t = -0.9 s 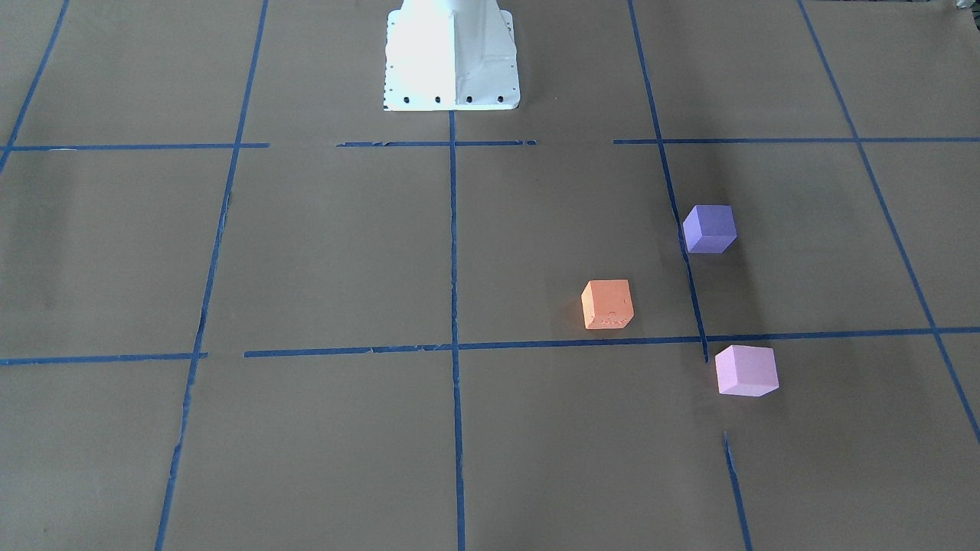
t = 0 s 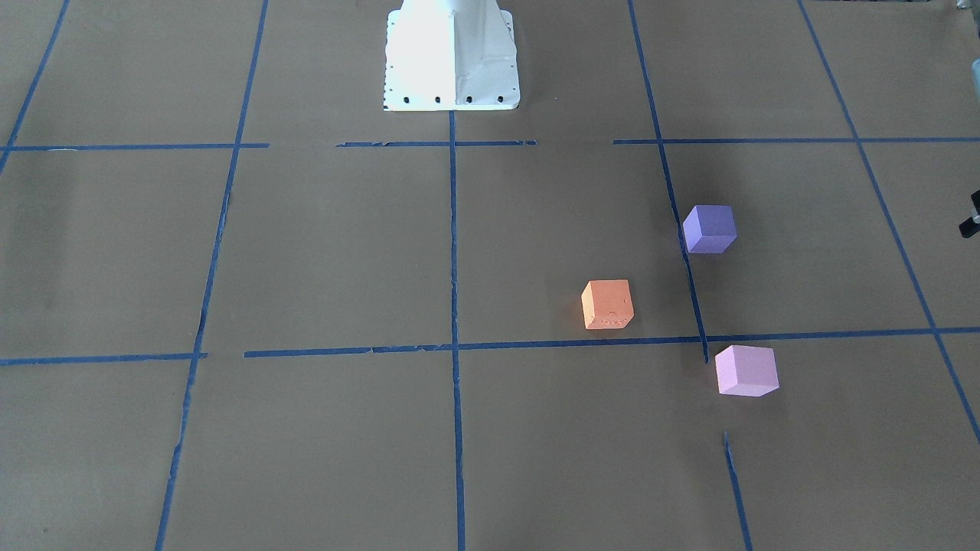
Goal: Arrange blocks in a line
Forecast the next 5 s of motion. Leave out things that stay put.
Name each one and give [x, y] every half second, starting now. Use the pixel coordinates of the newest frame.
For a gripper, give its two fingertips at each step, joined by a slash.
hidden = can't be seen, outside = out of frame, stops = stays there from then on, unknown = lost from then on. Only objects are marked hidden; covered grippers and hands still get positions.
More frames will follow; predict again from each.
orange cube: [608, 305] [608, 305] [608, 305] [627, 304] [660, 303] [693, 302] [713, 302] [732, 302] stops
robot's left gripper: outside/[965, 236] [789, 294]/[732, 282] [642, 300]/[588, 298] [636, 306]/[583, 308] [620, 303]/[583, 305] [690, 300]/[659, 300] [758, 291]/[726, 291] [746, 300]/[714, 300] [756, 296]/[705, 297] [842, 293]/[784, 292] outside

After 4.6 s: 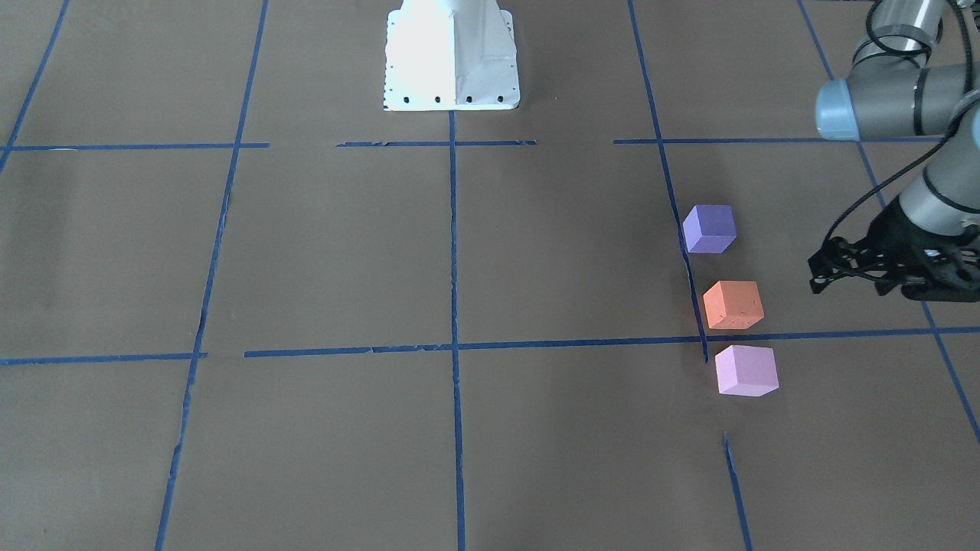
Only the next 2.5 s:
robot's left gripper: [873, 293]/[812, 291] outside outside stops

